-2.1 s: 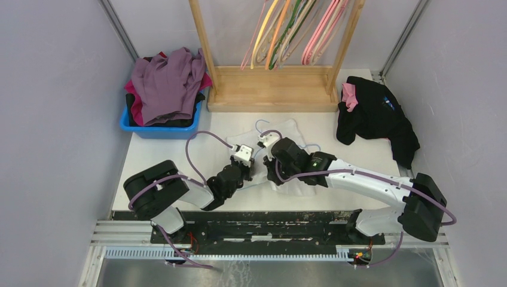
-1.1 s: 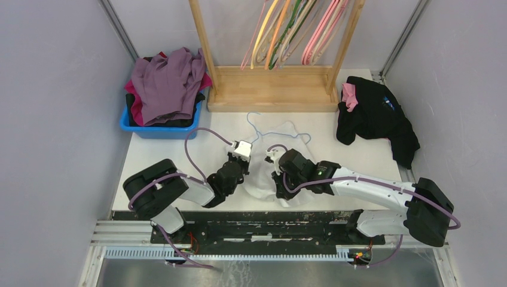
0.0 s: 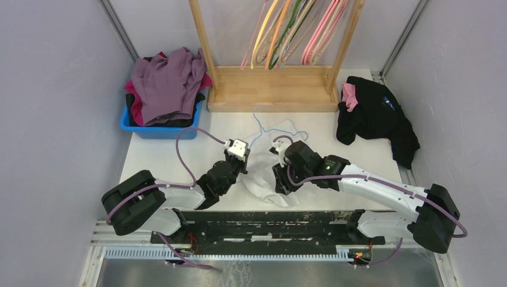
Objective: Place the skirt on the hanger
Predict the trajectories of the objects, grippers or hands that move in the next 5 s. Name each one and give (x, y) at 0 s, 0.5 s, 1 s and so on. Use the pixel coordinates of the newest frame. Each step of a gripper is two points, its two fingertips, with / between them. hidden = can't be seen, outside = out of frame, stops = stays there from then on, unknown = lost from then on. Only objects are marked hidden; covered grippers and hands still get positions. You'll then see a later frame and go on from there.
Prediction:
white skirt: (276, 164) (282, 160) (283, 158) (282, 158) (280, 164) (277, 170) (275, 174) (274, 172) (271, 165) (268, 151) (254, 138)
light blue wire hanger: (273, 137) (273, 138) (273, 139) (272, 137) (271, 136) (270, 135) (270, 135) (271, 133) (271, 128) (263, 116) (245, 102)
robot's left gripper: (249, 149)/(249, 149) (249, 150)/(249, 150) (249, 151)/(249, 151) (247, 150)/(247, 150) (248, 150)/(248, 150) (249, 149)/(249, 149) (249, 147)/(249, 147) (250, 147)/(250, 147) (253, 139)/(253, 139) (247, 128)/(247, 128) (232, 119)/(232, 119)
robot's right gripper: (276, 191)/(281, 186) (258, 199)/(263, 194) (261, 199)/(266, 195) (262, 195)/(262, 195) (254, 216)/(254, 215) (255, 194)/(264, 187) (253, 179)/(264, 171) (254, 179)/(265, 171) (259, 181)/(271, 173) (279, 176)/(296, 165) (287, 175)/(305, 163)

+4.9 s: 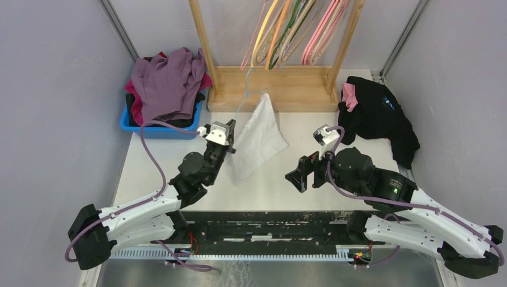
white skirt: (257, 140) (237, 123) (234, 106) (227, 76) (228, 54) (227, 47) (226, 48) (227, 49) (225, 50) (226, 52) (229, 55)
light blue wire hanger: (247, 104) (229, 90) (224, 71) (208, 38) (214, 16) (216, 13) (214, 17) (214, 20) (214, 25) stops
robot's left gripper: (234, 120)/(234, 120) (218, 114)/(218, 114) (219, 94)/(219, 94) (201, 61)/(201, 61) (208, 33)/(208, 33) (209, 20)/(209, 20) (210, 21)/(210, 21) (211, 18)/(211, 18) (209, 26)/(210, 26) (190, 45)/(203, 43) (183, 68)/(196, 65)
robot's right gripper: (286, 175)/(304, 163) (287, 175)/(305, 164) (288, 175)/(306, 163) (292, 176)/(310, 164) (292, 176)/(310, 164) (296, 178)/(314, 166) (296, 180)/(313, 168) (295, 180)/(312, 169) (293, 181)/(310, 170) (283, 177)/(302, 166) (270, 175)/(289, 165)

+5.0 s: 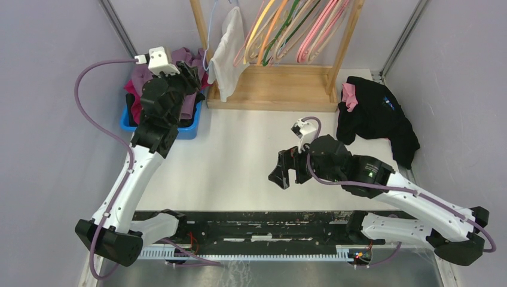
purple pleated skirt: (168, 86) (168, 86) (168, 86) (168, 86) (168, 86) (168, 86) (168, 86) (171, 85) (183, 89) (201, 113) (218, 140)
robot's left gripper: (183, 68)/(196, 66) (188, 74)/(200, 72) (200, 82)/(211, 82) (215, 103)/(226, 103) (192, 105)/(205, 102) (166, 96)/(179, 90) (172, 98)/(180, 94) (172, 87)/(172, 87) (180, 79)/(181, 78) (189, 78)/(190, 78) (230, 97)/(231, 97)
robot's right gripper: (270, 176)/(289, 166) (269, 175)/(288, 166) (284, 171)/(301, 162) (292, 170)/(313, 163) (289, 165)/(310, 160) (286, 168)/(306, 163) stops

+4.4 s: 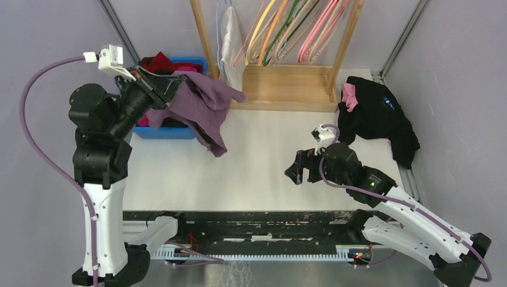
purple pleated skirt: (196, 106) (214, 133) (231, 159) (243, 175) (247, 174) (252, 172) (251, 171) (251, 171) (252, 171) (258, 170) (269, 162)
robot's left gripper: (183, 76)/(184, 75) (214, 95)/(214, 95) (266, 120)/(268, 120) (222, 131)/(241, 131) (212, 140)/(232, 139) (220, 147)/(238, 147) (236, 171)/(252, 176) (246, 205)/(263, 215) (251, 204)/(253, 205) (242, 174)/(242, 174) (230, 134)/(230, 134)
robot's right gripper: (286, 171)/(305, 165) (288, 170)/(306, 165) (288, 171)/(307, 165) (263, 180)/(279, 172) (253, 177)/(260, 172) (275, 144)/(275, 144) (293, 146)/(293, 146) (293, 147)/(293, 147) (295, 149)/(295, 149) (300, 152)/(300, 152) (300, 140)/(300, 140)

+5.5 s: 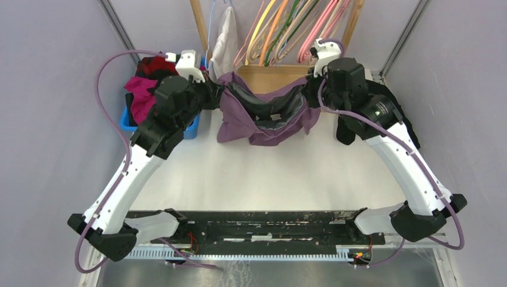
purple pleated skirt: (268, 110) (275, 150) (276, 156) stops
beige plastic hanger: (327, 29) (327, 29) (327, 29) (327, 29) (327, 29) (327, 29) (335, 29) (346, 25) (349, 26) (342, 56) (336, 87)
robot's left gripper: (223, 86)/(223, 86) (240, 173)/(240, 173) (239, 185)/(248, 186) (238, 179)/(255, 183) stops
robot's right gripper: (305, 90)/(305, 90) (309, 174)/(309, 174) (305, 184)/(314, 183) (306, 156)/(316, 155) (303, 57)/(316, 57) (315, 40)/(327, 42) (325, 41)/(333, 43) (339, 48)/(339, 49) (340, 41)/(341, 41) (344, 69)/(344, 69) (343, 108)/(343, 108)

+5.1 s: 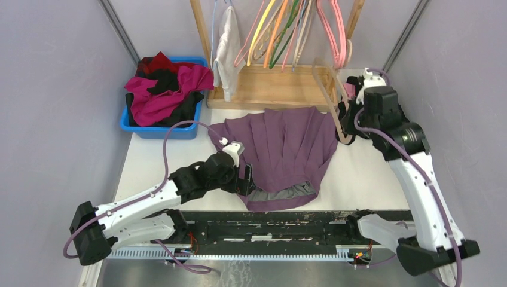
purple pleated skirt: (276, 156) (278, 155) (280, 155) (282, 154) (285, 152) (284, 150) (282, 147) (276, 144) (269, 141) (261, 135) (257, 128)
beige plastic hanger: (334, 95) (330, 125) (327, 155) (323, 183) (318, 188) (315, 188) (314, 171) (307, 157) (299, 145) (293, 134) (290, 126)
robot's left gripper: (235, 181)/(254, 187) (240, 194)/(258, 203) (255, 182)/(256, 183) (259, 153)/(261, 153) (260, 145)/(262, 146) (267, 145)/(268, 145) (279, 142)/(280, 143) (292, 142)/(293, 143) (292, 143)/(294, 144) (292, 154)/(296, 157) (293, 159)/(304, 168)
robot's right gripper: (344, 121)/(345, 121) (348, 169)/(348, 169) (346, 208)/(346, 208) (350, 220)/(350, 220) (343, 221)/(343, 221) (336, 219)/(336, 219) (326, 197)/(326, 197) (319, 173)/(319, 173) (308, 163)/(308, 163) (300, 163)/(300, 163) (302, 156)/(302, 156)

